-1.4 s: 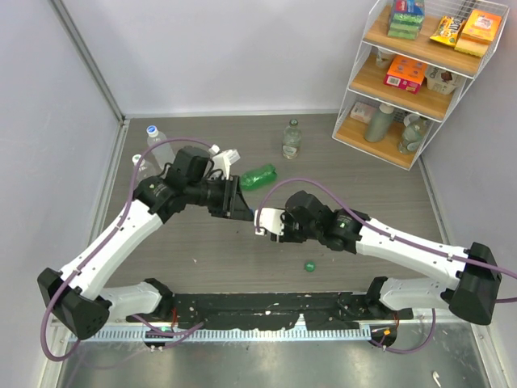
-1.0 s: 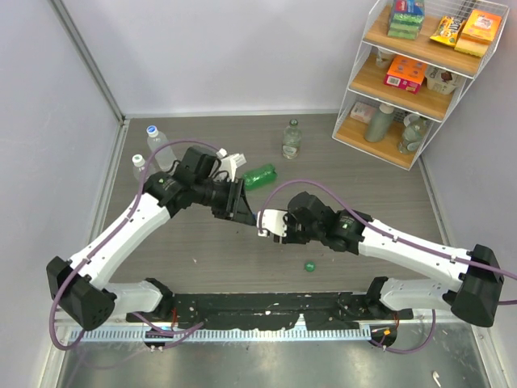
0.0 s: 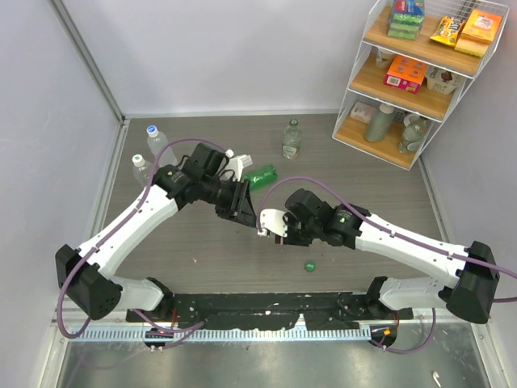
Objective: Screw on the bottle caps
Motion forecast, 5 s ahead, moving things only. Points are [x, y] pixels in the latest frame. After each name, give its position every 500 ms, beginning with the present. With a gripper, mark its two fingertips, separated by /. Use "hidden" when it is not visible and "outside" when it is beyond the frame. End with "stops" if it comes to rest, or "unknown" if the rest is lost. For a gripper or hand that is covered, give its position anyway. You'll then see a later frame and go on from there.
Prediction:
blue bottle cap: hidden hidden hidden hidden hidden hidden hidden [228, 226] [199, 272] [194, 278] [193, 278]
clear bottle with blue label: hidden hidden hidden hidden hidden hidden hidden hidden [284, 221] [294, 213] [301, 208]
robot's left gripper: [253, 224]/[259, 224] [255, 223]/[261, 224] [253, 222]/[260, 224] [252, 217]/[269, 222] [249, 208]/[269, 215] [247, 209]/[269, 215] [249, 211]/[267, 216] [245, 212]/[264, 217] [235, 201]/[257, 205] [197, 212]/[222, 207] [188, 268]/[202, 260]
robot's right gripper: [289, 237]/[289, 226] [287, 240]/[288, 229] [283, 240]/[284, 229] [264, 230]/[265, 219] [259, 226]/[261, 214] [257, 225]/[259, 213] [256, 226]/[258, 214] [256, 226]/[257, 215] [271, 228]/[274, 218] [293, 215]/[299, 206] [300, 211]/[308, 204]

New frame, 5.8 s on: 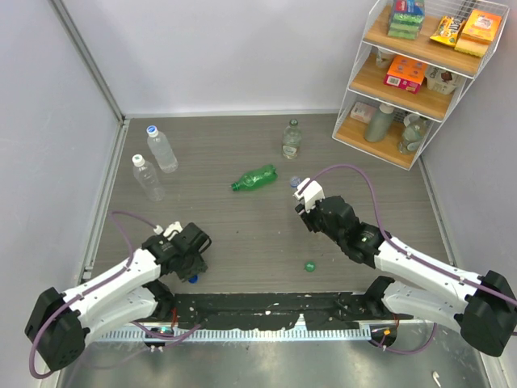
blue bottle cap: [193, 278] [218, 261] [243, 245] [274, 234] [275, 240] [259, 244] [253, 243] [250, 241] [248, 242] [245, 243] [246, 246]
robot's left gripper: [194, 274]/[203, 269] [198, 274]/[198, 274] [236, 244]/[237, 244] [280, 225]/[280, 225] [280, 235]/[280, 235] [258, 243]/[261, 240] [220, 251]/[234, 244] [237, 218]/[261, 218] [244, 238]/[256, 239] [235, 242]/[245, 243] [227, 244]/[242, 243]

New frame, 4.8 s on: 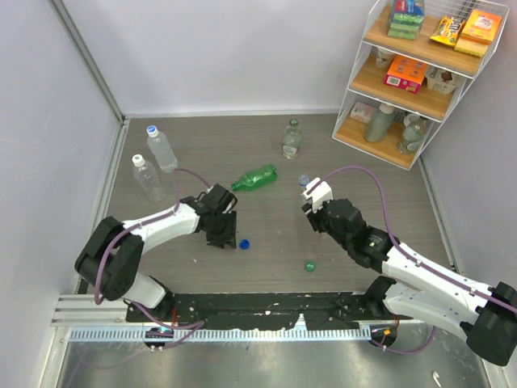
blue bottle cap: [244, 244] [247, 246] [250, 245] [253, 246] [254, 247] [254, 247] [254, 247] [254, 247] [257, 246] [258, 244] [265, 234]
clear bottle with blue label: [311, 205] [311, 205] [311, 205] [310, 205] [306, 208] [308, 209] [309, 209] [313, 212] [316, 214] stops
robot's left gripper: [224, 246]/[235, 245] [235, 243]/[244, 243] [239, 244]/[244, 243] [244, 242]/[249, 242] [248, 240]/[254, 239] [248, 240]/[254, 239] [251, 240]/[256, 240] [249, 244]/[254, 245] [253, 245]/[255, 245] [255, 244]/[255, 244] [256, 234]/[256, 234]
robot's right gripper: [308, 210]/[317, 204] [308, 210]/[316, 204] [308, 210]/[316, 204] [308, 210]/[316, 204] [298, 215]/[306, 209] [299, 210]/[307, 206] [296, 208]/[312, 200] [294, 208]/[316, 197] [299, 207]/[323, 195] [304, 201]/[329, 190] [303, 186]/[329, 172]

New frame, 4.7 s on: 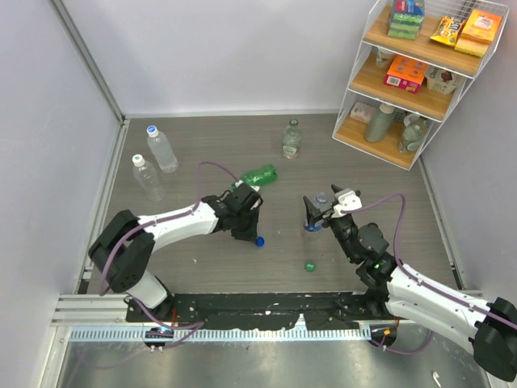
blue bottle cap: [259, 242] [269, 229] [278, 216] [274, 209] [276, 209] [277, 209] [278, 213] [284, 209] [318, 180] [345, 164] [353, 164]
robot's left gripper: [256, 240]/[256, 240] [259, 234]/[259, 234] [276, 214]/[276, 214] [274, 207]/[274, 207] [276, 208]/[276, 208] [277, 208]/[277, 208] [279, 213]/[279, 213] [278, 213]/[279, 211] [258, 193]/[276, 207] [293, 216]/[307, 238] [302, 209]/[316, 230]
robot's right gripper: [305, 196]/[331, 185] [299, 184]/[324, 167] [284, 233]/[290, 198] [279, 235]/[283, 203] [276, 220]/[283, 189] [275, 217]/[277, 197] [275, 220]/[276, 205] [278, 213]/[280, 199] [313, 176]/[323, 172] [340, 166]/[351, 164] [346, 165]/[358, 163]

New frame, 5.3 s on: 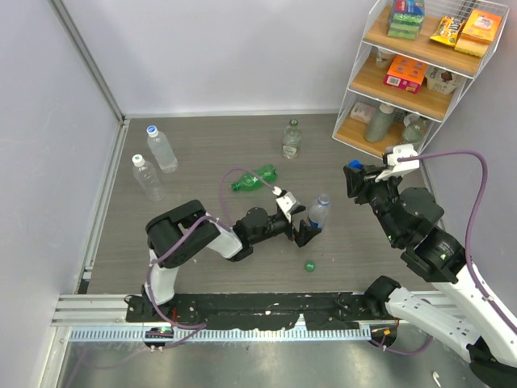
blue bottle cap: [355, 165] [356, 166] [353, 166] [341, 169] [316, 189] [304, 202] [305, 201] [301, 201] [294, 203] [291, 207] [289, 208]
clear bottle with blue label: [317, 215] [317, 215] [317, 212] [297, 200] [271, 208] [263, 221] [265, 223] [264, 223] [262, 223] stops
robot's left gripper: [306, 208]/[321, 229] [310, 213]/[325, 234] [316, 208]/[329, 226] [306, 212]/[313, 221] [277, 200]/[283, 209] [266, 262]/[268, 270] [270, 254]/[270, 263] [263, 227]/[263, 237] [264, 224]/[263, 235] [261, 228]/[260, 238] [260, 226]/[259, 237]
robot's right gripper: [346, 166]/[358, 164] [347, 167]/[359, 165] [343, 168]/[355, 165] [340, 169]/[351, 166] [305, 188]/[312, 180] [308, 213]/[305, 201] [305, 202]/[299, 191] [304, 206]/[297, 196] [299, 209]/[292, 199] [295, 211]/[288, 201] [294, 214]/[287, 204]

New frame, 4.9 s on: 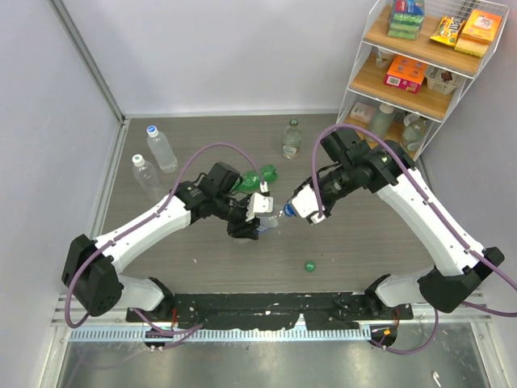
blue bottle cap: [290, 209] [284, 200] [281, 198] [279, 208] [276, 219] [289, 217] [303, 214] [304, 214] [294, 216] [288, 218] [287, 220]
clear bottle with blue label: [259, 225] [255, 216] [250, 211] [244, 216] [241, 220] [257, 222] [274, 224] [278, 228] [269, 232] [263, 234] [263, 235]
robot's left gripper: [260, 227]/[259, 238] [254, 219]/[255, 230] [248, 214]/[247, 224] [241, 220]/[240, 231] [235, 220]/[233, 230] [258, 229]/[257, 239] [282, 230]/[280, 240] [287, 234]/[285, 244] [266, 235]/[264, 244] [263, 241]/[260, 249] [262, 242]/[259, 251]
robot's right gripper: [295, 214]/[288, 204] [285, 208]/[283, 197] [280, 204]/[280, 192] [278, 215]/[279, 205] [275, 226]/[279, 220] [279, 227]/[291, 210] [287, 222]/[300, 200] [281, 215]/[290, 188] [301, 231]/[307, 199] [291, 233]/[289, 208] [291, 234]/[288, 211]

